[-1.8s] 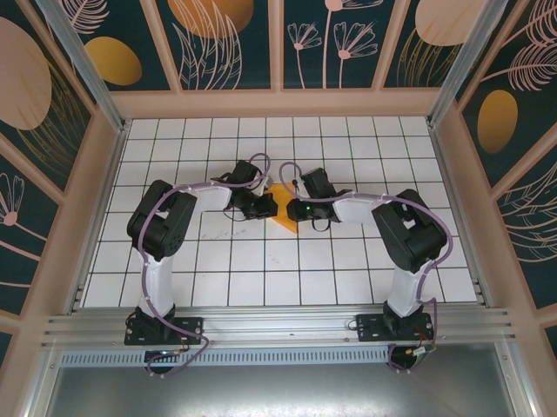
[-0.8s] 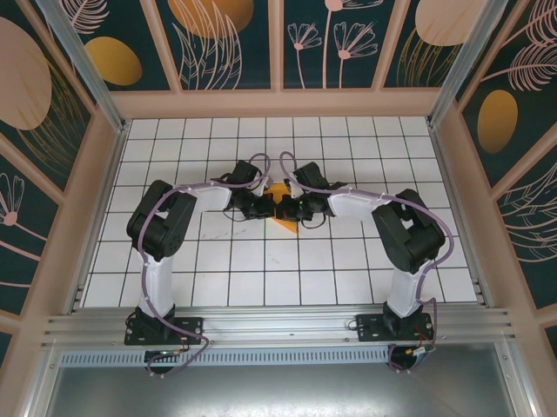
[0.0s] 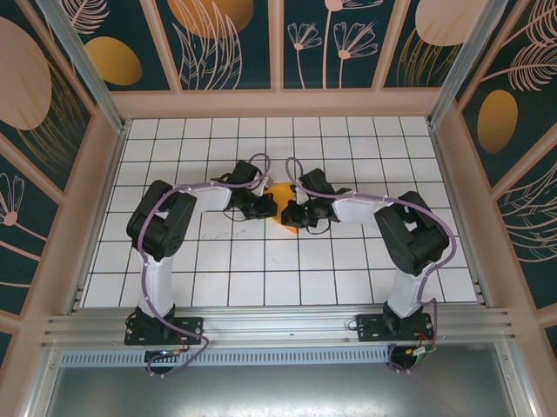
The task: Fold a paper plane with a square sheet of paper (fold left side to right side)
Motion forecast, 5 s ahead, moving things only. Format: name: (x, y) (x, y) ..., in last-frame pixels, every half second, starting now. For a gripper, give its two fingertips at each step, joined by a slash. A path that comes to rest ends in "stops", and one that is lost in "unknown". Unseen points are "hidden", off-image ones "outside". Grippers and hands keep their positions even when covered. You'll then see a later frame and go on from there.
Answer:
robot's left gripper: (276, 215)/(276, 215) (276, 215)/(276, 215) (275, 215)/(276, 215) (275, 214)/(276, 214) (275, 214)/(276, 214) (275, 214)/(277, 214) (281, 215)/(281, 214) (282, 221)/(283, 221) (281, 221)/(282, 221) (262, 209)/(263, 209) (251, 197)/(257, 195)
robot's right gripper: (282, 222)/(282, 222) (285, 227)/(285, 227) (288, 230)/(288, 230) (295, 237)/(296, 237) (291, 228)/(291, 228) (288, 229)/(288, 229) (288, 229)/(288, 229) (288, 229)/(288, 229) (288, 229)/(289, 229) (288, 229)/(288, 229) (283, 222)/(288, 223)

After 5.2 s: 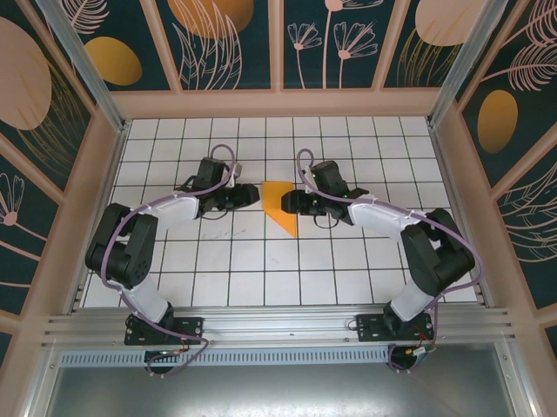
robot's left gripper: (249, 200)/(258, 196) (255, 212)/(265, 206) (268, 210)/(275, 205) (272, 203)/(277, 200) (273, 200)/(277, 198) (272, 200)/(276, 198) (259, 187)/(268, 182) (264, 207)/(273, 203) (268, 209)/(277, 205) stops
robot's right gripper: (283, 204)/(295, 205) (286, 207)/(298, 207) (295, 207)/(303, 206) (286, 206)/(300, 203) (280, 220)/(292, 217) (285, 221)/(292, 220) (286, 222)/(287, 222) stops

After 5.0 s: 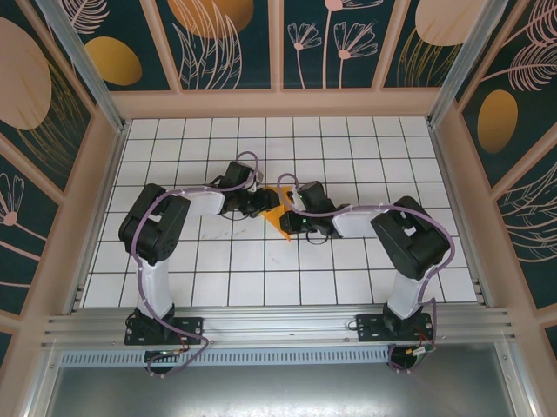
robot's left gripper: (269, 209)/(279, 204) (269, 209)/(279, 204) (269, 209)/(279, 204) (269, 209)/(279, 204) (269, 209)/(279, 204) (269, 209)/(279, 204) (267, 208)/(278, 203) (280, 194)/(283, 193) (282, 201)/(285, 200) (279, 205)/(282, 203) (279, 205)/(282, 203)
robot's right gripper: (282, 223)/(284, 223) (287, 211)/(294, 212) (284, 210)/(289, 211) (282, 209)/(284, 210) (288, 211)/(288, 211) (290, 212)/(290, 212) (289, 212)/(289, 212) (289, 212)/(289, 212) (288, 212)/(288, 212) (288, 212)/(288, 212) (287, 203)/(291, 203)

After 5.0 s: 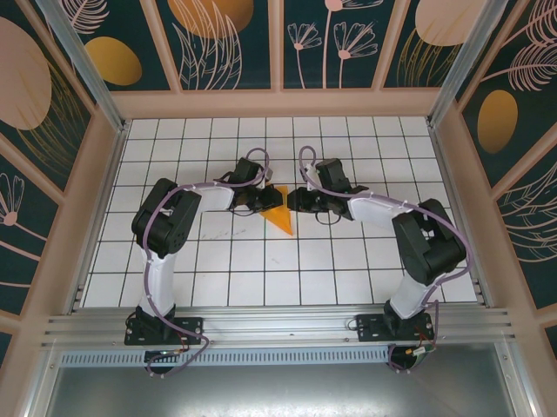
robot's left gripper: (279, 205)/(282, 203) (279, 205)/(282, 203) (279, 205)/(282, 203) (279, 205)/(282, 204) (279, 205)/(282, 204) (279, 205)/(282, 204) (279, 205)/(282, 204) (279, 205)/(282, 204) (272, 198)/(276, 196) (263, 181)/(266, 180) (262, 190)/(264, 189)
robot's right gripper: (287, 203)/(290, 203) (280, 222)/(282, 222) (281, 227)/(283, 227) (283, 230)/(285, 230) (284, 234)/(286, 234) (291, 242)/(291, 242) (285, 220)/(285, 220) stops

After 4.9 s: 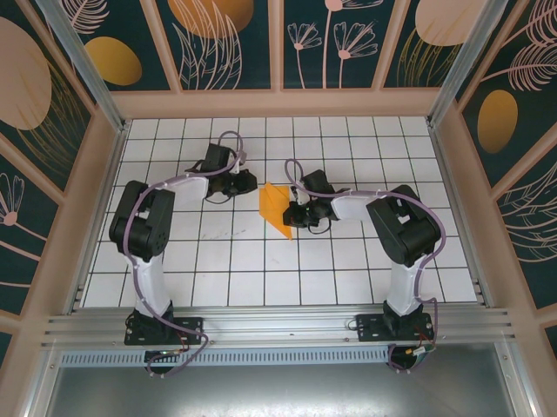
orange folded paper: (276, 207) (276, 207) (276, 207) (277, 207) (277, 209) (278, 209) (277, 191) (277, 169) (276, 147) (278, 151) (280, 155)
robot's left gripper: (254, 186)/(257, 185) (279, 205)/(281, 205) (281, 211)/(283, 211) (281, 210)/(282, 209) (268, 192)/(273, 191) (257, 188)/(267, 185) (270, 199)/(278, 195) (278, 183)/(278, 183) (270, 130)/(270, 130) (274, 133)/(274, 132) (269, 140)/(274, 137)
robot's right gripper: (285, 223)/(285, 223) (285, 223)/(285, 223) (285, 223)/(285, 223) (285, 223)/(285, 223) (285, 224)/(285, 224) (285, 207)/(294, 207) (290, 205)/(302, 206) (304, 200)/(321, 207) (296, 181)/(303, 184) (288, 168)/(290, 170) (291, 168)/(291, 168)

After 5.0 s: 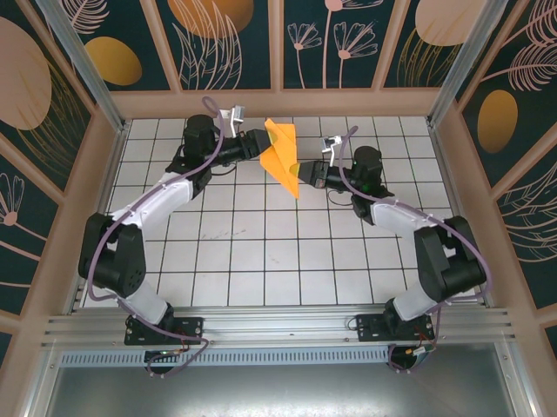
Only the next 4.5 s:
orange folded paper: (280, 155) (290, 163) (302, 202) (303, 205) (303, 205) (303, 205) (301, 209) (297, 212) (293, 215) (289, 218)
robot's left gripper: (268, 140)/(274, 137) (210, 139)/(229, 136) (198, 142)/(218, 138) (205, 147)/(225, 142) (240, 176)/(256, 169) (279, 188)/(291, 182) (286, 188)/(287, 187) (273, 189)/(273, 189) (274, 196)/(275, 196) (274, 196)/(275, 196)
robot's right gripper: (291, 168)/(291, 168) (294, 176)/(296, 175) (307, 208)/(308, 207) (294, 224)/(305, 215) (309, 203)/(332, 199) (326, 189)/(348, 196) (321, 191)/(343, 198) (304, 195)/(320, 198) (295, 196)/(303, 198) (297, 199)/(299, 199)

